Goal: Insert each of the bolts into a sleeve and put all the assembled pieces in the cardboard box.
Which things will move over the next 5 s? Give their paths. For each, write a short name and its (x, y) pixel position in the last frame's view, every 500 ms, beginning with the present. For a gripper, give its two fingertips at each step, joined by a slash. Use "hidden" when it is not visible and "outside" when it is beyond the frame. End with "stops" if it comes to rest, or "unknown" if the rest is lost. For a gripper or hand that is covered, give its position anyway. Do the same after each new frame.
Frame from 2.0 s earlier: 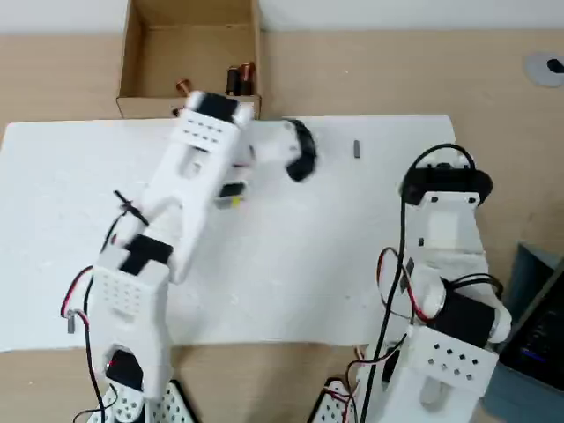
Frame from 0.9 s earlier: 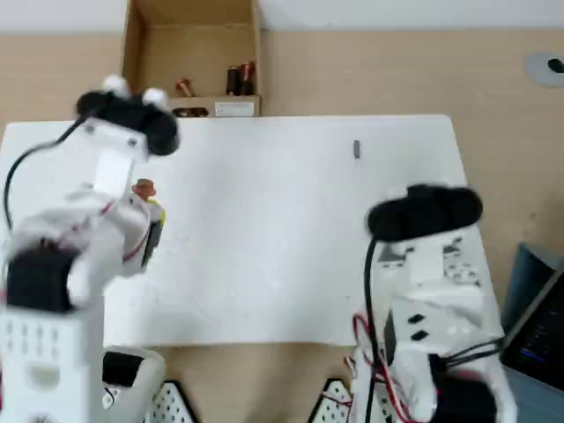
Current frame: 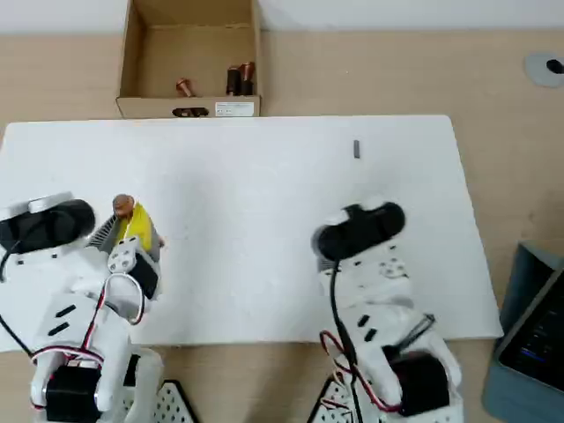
copper-colored bolt: (141, 222) (165, 205) (204, 218) (218, 228) (226, 234) (235, 246) (245, 258) (253, 265) (272, 253) (299, 235) hidden
left gripper: (119, 211)/(137, 204) (144, 196)/(159, 186) (182, 208)/(200, 199) (196, 214)/(212, 206) (206, 219)/(226, 213) (216, 228)/(237, 234) (226, 237)/(248, 255) (222, 225)/(245, 236) (172, 212)/(190, 214) (125, 215)/(132, 214) (128, 242)/(136, 241)
right gripper: (336, 258)/(355, 250) (280, 263)/(297, 250) (252, 268)/(268, 254) (246, 272)/(262, 258) (245, 272)/(261, 258) (245, 272)/(261, 258) (245, 272)/(261, 258) (246, 272)/(262, 258) (265, 259)/(282, 246) (295, 231)/(313, 221) (308, 204)/(328, 196)

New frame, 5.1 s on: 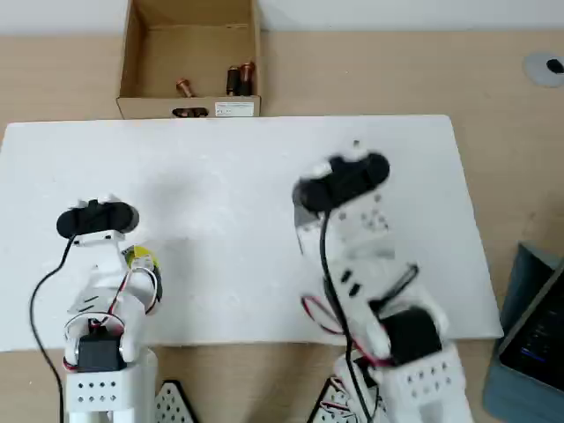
right gripper: (311, 199)/(330, 191) (276, 119)/(295, 111) (242, 72)/(260, 63) (214, 74)/(230, 65) (206, 86)/(223, 74) (205, 87)/(225, 63) (208, 81)/(231, 50) (225, 65)/(249, 48) (271, 51)/(292, 39) (319, 71)/(338, 62) (340, 118)/(358, 111)

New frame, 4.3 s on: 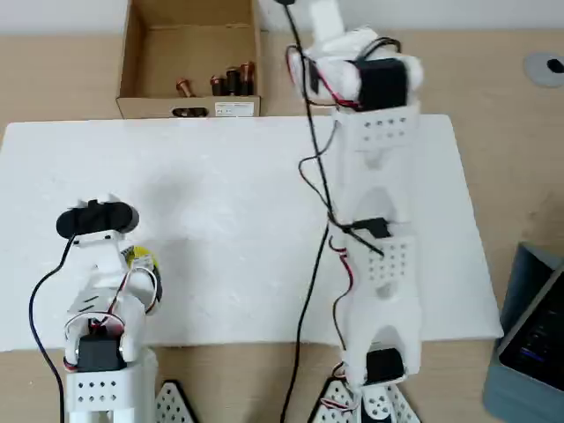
right gripper: (310, 52)/(330, 42) (331, 99)/(350, 91) (352, 146)/(369, 140) (365, 193)/(380, 189) (348, 234)/(360, 230) (343, 249)/(355, 246) stops

